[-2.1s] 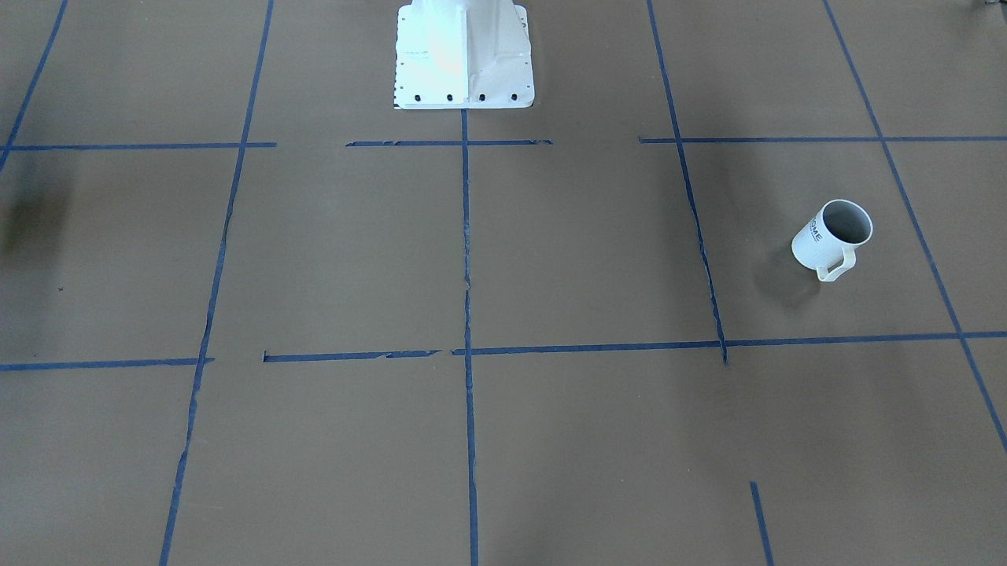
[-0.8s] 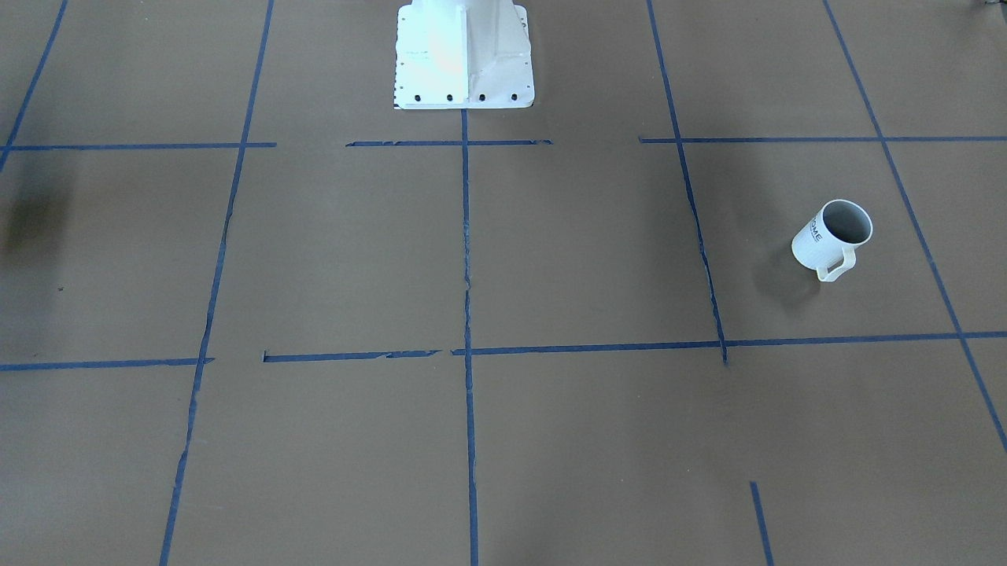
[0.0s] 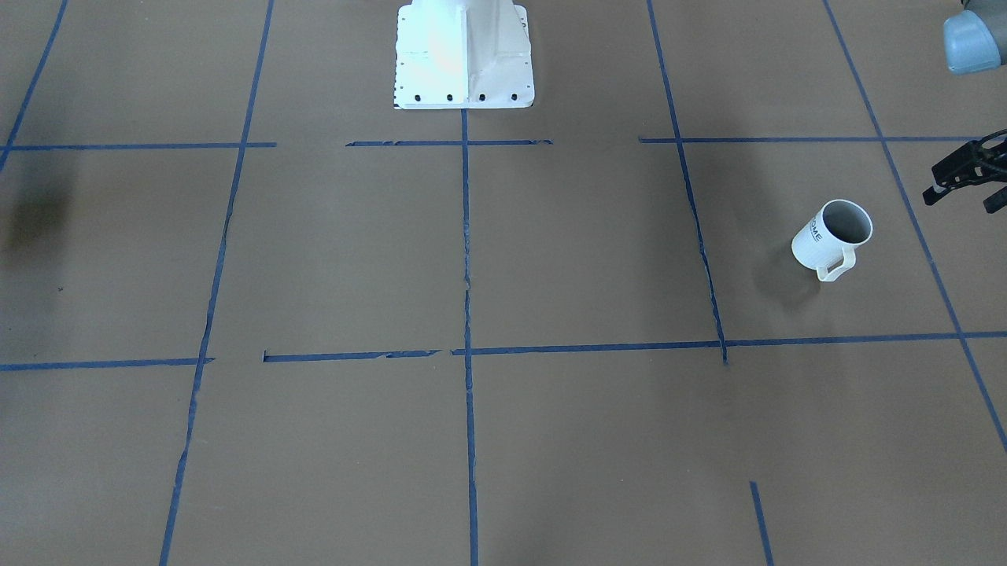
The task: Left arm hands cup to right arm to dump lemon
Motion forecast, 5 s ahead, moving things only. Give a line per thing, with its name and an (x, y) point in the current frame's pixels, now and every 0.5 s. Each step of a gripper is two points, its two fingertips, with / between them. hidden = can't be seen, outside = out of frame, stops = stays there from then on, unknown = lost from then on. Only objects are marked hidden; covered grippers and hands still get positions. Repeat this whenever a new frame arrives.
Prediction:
white mug: (831, 239) (831, 239) (831, 239) (831, 238) (831, 235) (806, 246) (741, 254) (641, 254) (599, 248) (557, 242) (521, 232)
yellow-green lemon: hidden hidden hidden hidden hidden hidden (751, 256) (648, 257) (604, 251) (561, 245) (524, 235)
robot's left gripper: (978, 210)/(923, 202) (919, 219)/(869, 216) (893, 225)/(843, 224) (871, 229)/(851, 228) (860, 225)/(859, 225) (846, 221)/(844, 221) (779, 235)/(777, 235) (667, 227)/(666, 228) (602, 227)/(601, 228) (567, 213)/(566, 214) (541, 199)/(540, 200)
robot's right gripper: outside outside outside outside outside outside (4, 287)/outside (185, 282)/(123, 339) (333, 256)/(284, 310) (448, 205)/(406, 251) (477, 183)/(439, 229)

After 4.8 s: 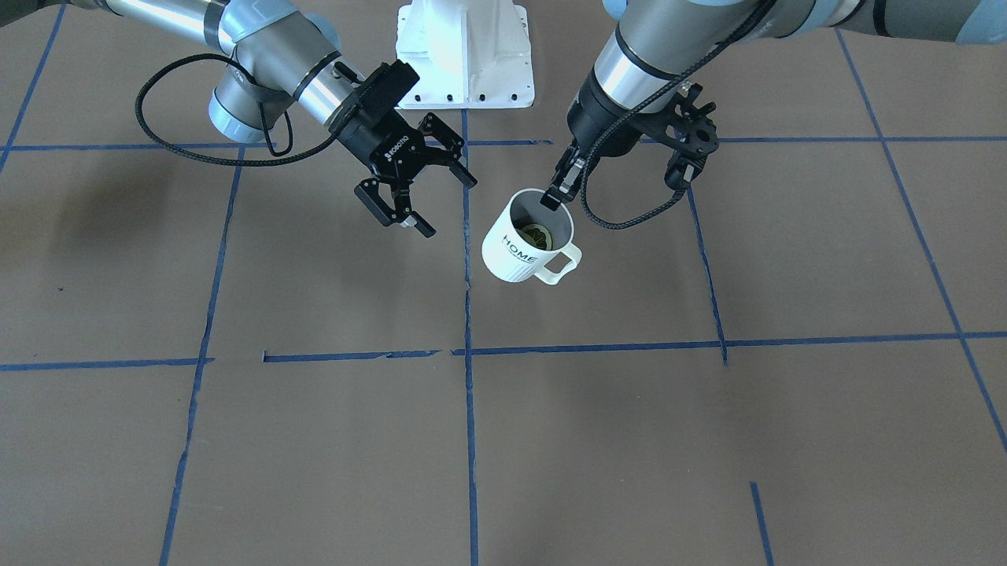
white mug: (529, 237) (505, 222) (482, 206) (470, 196) (469, 193) (467, 191) (389, 219) (311, 248) (206, 243) (134, 225) hidden
yellow-green lemon: (532, 241) (507, 224) (482, 208) (470, 198) (469, 196) (465, 194) (390, 223) (315, 251) (215, 245) (146, 225) hidden
robot's left gripper: (549, 204)/(548, 206) (520, 187)/(519, 189) (499, 173)/(498, 175) (485, 164)/(484, 166) (487, 160)/(486, 163) (533, 141)/(504, 177) (618, 161)/(579, 192) (691, 187)/(638, 198) (769, 205)/(712, 205) stops
robot's right gripper: (473, 187)/(434, 233) (481, 180)/(444, 226) (481, 181)/(444, 226) (481, 181)/(444, 227) (485, 177)/(453, 218) (481, 180)/(450, 220) (471, 193)/(437, 233) (389, 243)/(342, 280) (246, 241)/(189, 273) (130, 201)/(79, 234) (11, 190)/outside

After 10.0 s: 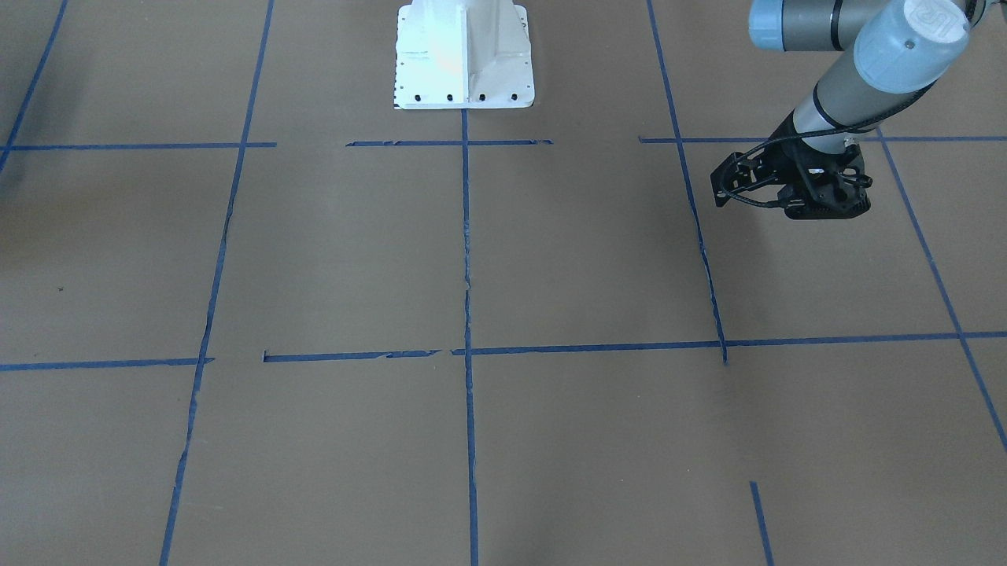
white mug: hidden hidden hidden hidden (79, 333) (192, 321) (358, 288) (448, 255) (470, 249) (475, 244) (481, 240)
robot's left gripper: (773, 202)/(716, 203) (772, 203)/(715, 204) (772, 203)/(715, 204) (769, 203)/(712, 204) (751, 205)/(693, 202) (716, 207)/(658, 201) (693, 216)/(634, 215) (648, 201)/(592, 213) (597, 185)/(540, 203) (572, 192)/(514, 211) (566, 197)/(510, 216)
robot's right gripper: outside outside outside outside (64, 313)/(4, 339) (232, 305)/(174, 340) (403, 281)/(352, 313) (474, 250)/(425, 275) (491, 245)/(443, 268) (487, 248)/(442, 269) (495, 238)/(451, 260)

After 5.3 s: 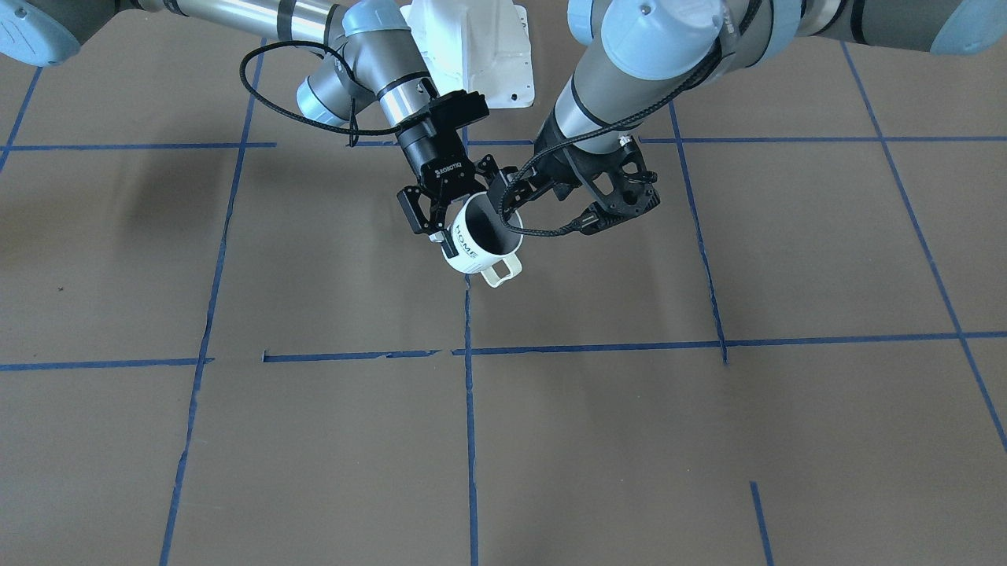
white mug: (483, 237) (486, 236) (487, 234) (487, 232) (486, 229) (487, 229) (499, 237) (551, 269) (602, 301) (656, 324) (728, 296)
robot's left gripper: (556, 196)/(503, 215) (538, 202)/(494, 218) (524, 207)/(501, 215) (521, 209)/(506, 214) (516, 211)/(512, 213) (516, 212)/(513, 213) (518, 216)/(515, 217) (521, 227)/(518, 228) (568, 283)/(566, 285) (689, 313)/(687, 314) (795, 288)/(793, 289)
robot's right gripper: (500, 234)/(456, 256) (505, 230)/(461, 253) (506, 229)/(463, 251) (507, 228)/(463, 251) (508, 223)/(460, 248) (508, 220)/(458, 247) (508, 219)/(459, 245) (509, 218)/(459, 245) (511, 216)/(462, 242) (508, 218)/(456, 243) (498, 235)/(444, 260)

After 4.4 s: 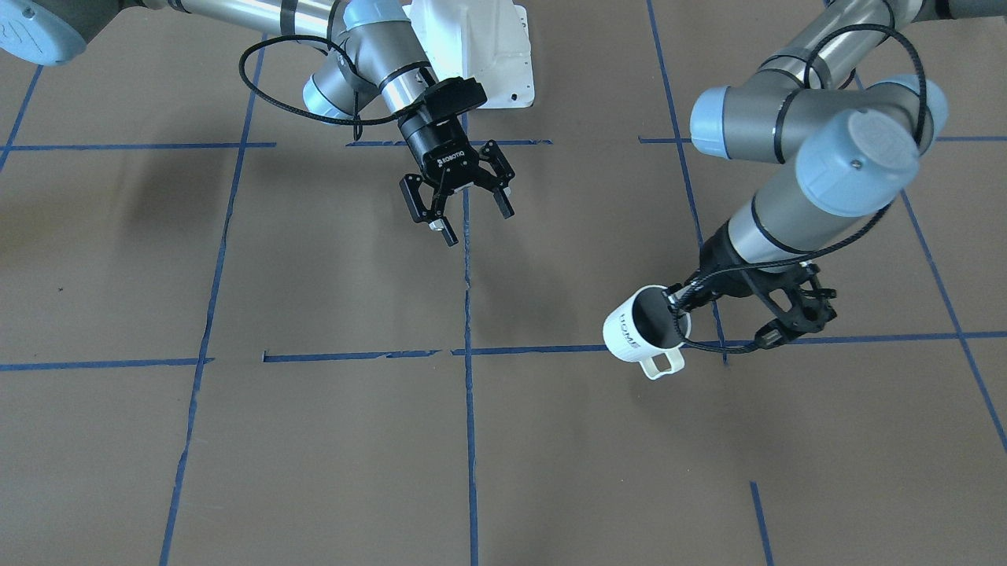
white mug: (645, 329) (717, 300) (789, 272) (830, 251) (833, 241) (824, 239) stops
robot's left gripper: (668, 310)/(666, 311) (784, 297)/(782, 297) (841, 255)/(838, 255) (860, 236)/(858, 237) (861, 230)/(859, 230) (849, 228)/(847, 228) (845, 228)/(841, 228) (854, 226)/(831, 226) (923, 221)/(867, 216) outside/(953, 179) outside/(998, 146)
robot's right gripper: (508, 217)/(457, 243) (501, 230)/(447, 255) (479, 252)/(421, 278) (397, 259)/(330, 288) (338, 267)/(265, 297) (332, 268)/(259, 299) (332, 268)/(259, 299) (331, 268)/(258, 299) (315, 270)/(241, 301) (265, 280)/(187, 311) (130, 282)/(46, 317)

